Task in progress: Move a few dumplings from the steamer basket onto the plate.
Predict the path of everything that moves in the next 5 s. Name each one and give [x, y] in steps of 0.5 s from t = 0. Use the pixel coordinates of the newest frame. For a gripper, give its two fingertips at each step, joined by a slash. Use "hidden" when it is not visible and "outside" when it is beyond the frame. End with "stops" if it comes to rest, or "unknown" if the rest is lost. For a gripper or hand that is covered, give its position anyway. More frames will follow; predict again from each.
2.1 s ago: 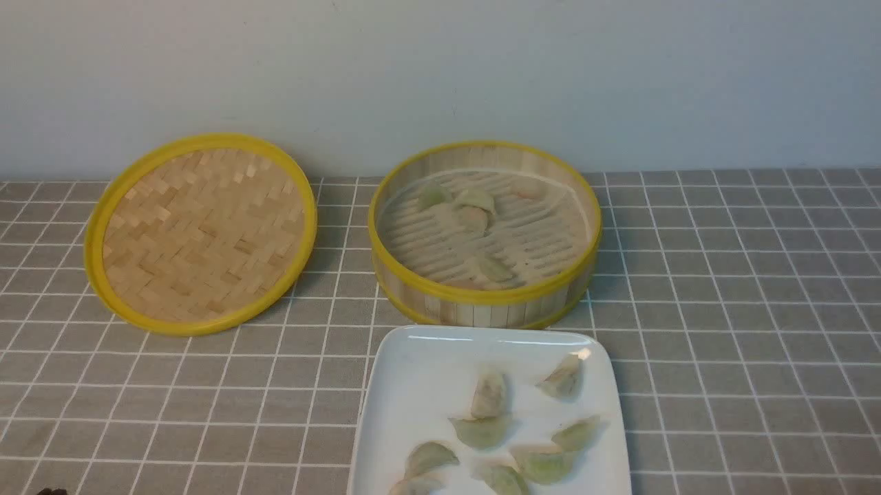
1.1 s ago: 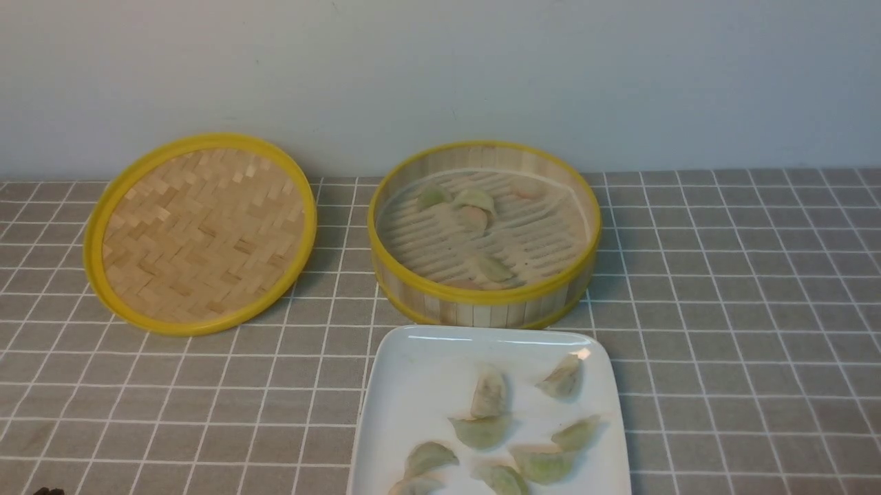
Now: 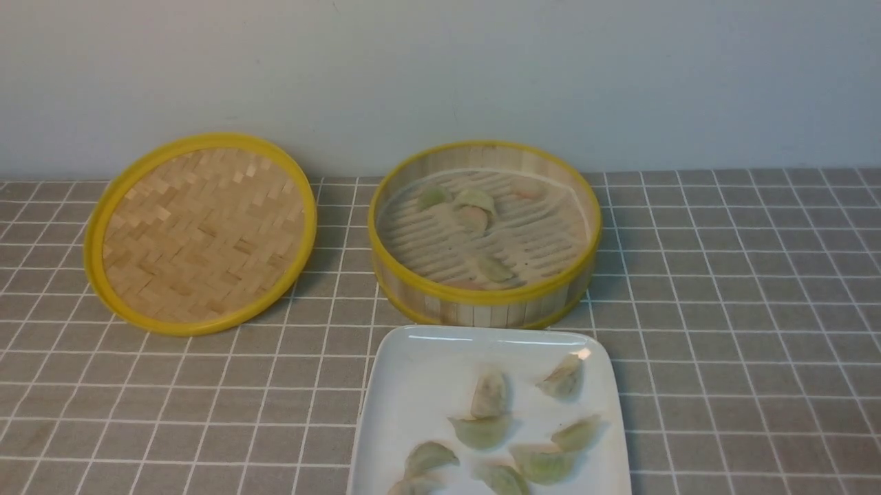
green dumpling: [493, 268] [493, 268] [493, 268] [494, 269] [496, 269] [492, 269] [486, 268] [493, 264] [505, 258] hidden [531, 421]
robot's left gripper: outside [234, 205]/[234, 205] [224, 213]/[224, 213] [221, 224]/[221, 224] [222, 224]/[222, 224] [225, 222]/[225, 222] [235, 239]/[235, 239] [242, 226]/[242, 226] [221, 237]/[221, 237] [243, 209]/[243, 209] [393, 151]/[393, 151]
robot's right gripper: outside outside [757, 232]/[758, 232] [500, 216]/[501, 216] [470, 262]/[504, 250] [486, 262]/[494, 259] [487, 202]/[487, 202] [469, 267]/[500, 256] [485, 253]/[502, 248] [519, 400]/[541, 392] [511, 384]/[553, 370]

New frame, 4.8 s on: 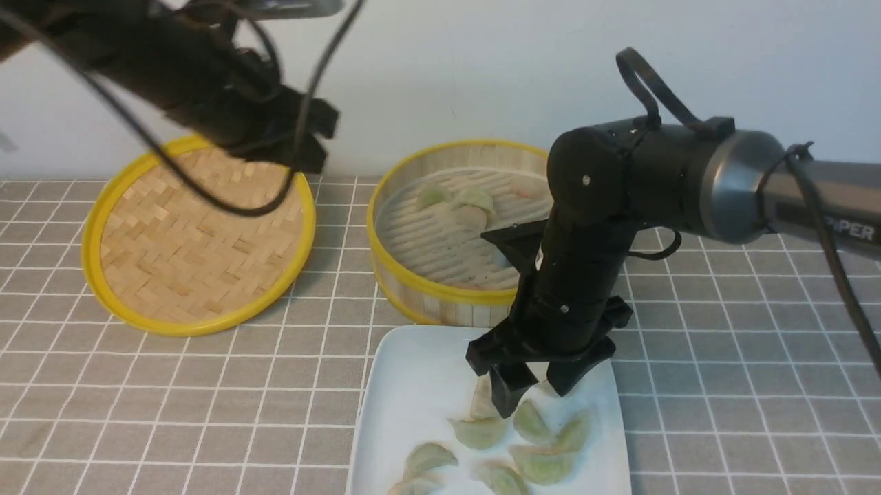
green dumpling: [434, 197] [434, 197] hidden hidden hidden hidden hidden [424, 400] [415, 412] stops
pale green dumpling: [475, 201] [475, 201] [484, 198] [493, 194] [497, 192] [493, 190] stops
robot's left gripper: [324, 160]/[324, 160] [425, 159]/[428, 160] [416, 179]/[442, 195] [430, 197]/[449, 211] [412, 187]/[421, 193] [383, 48]/[395, 53] [409, 345]/[420, 353] [405, 390]/[427, 406] [427, 290]/[434, 293] [308, 169]/[308, 169] [174, 227]/[174, 227]
robot's right gripper: [505, 405]/[553, 388] [571, 347]/[589, 341] [643, 306]/[649, 304] [644, 307]/[650, 306] [643, 308]/[650, 306] [740, 258]/[747, 255] outside outside outside outside outside

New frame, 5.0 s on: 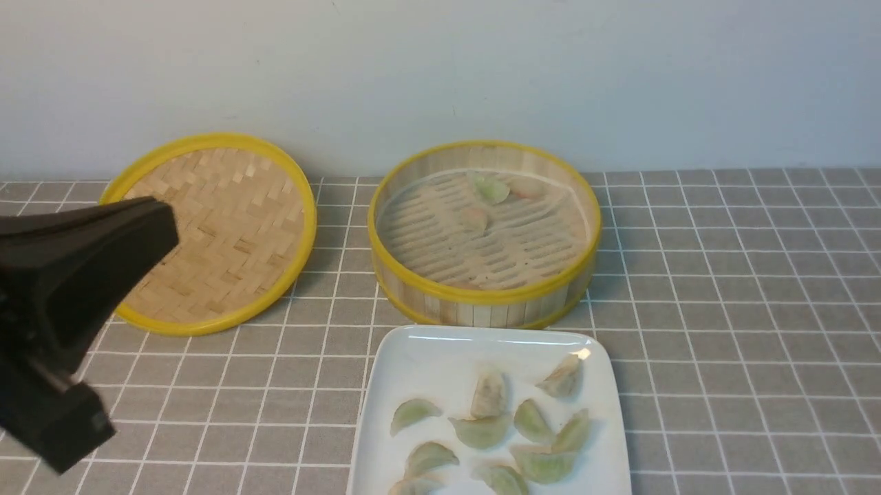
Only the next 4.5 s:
robot's left gripper: [174, 227]/[174, 227] [139, 235]/[139, 235] [120, 312]/[120, 312] [53, 483]/[53, 483] outside stops

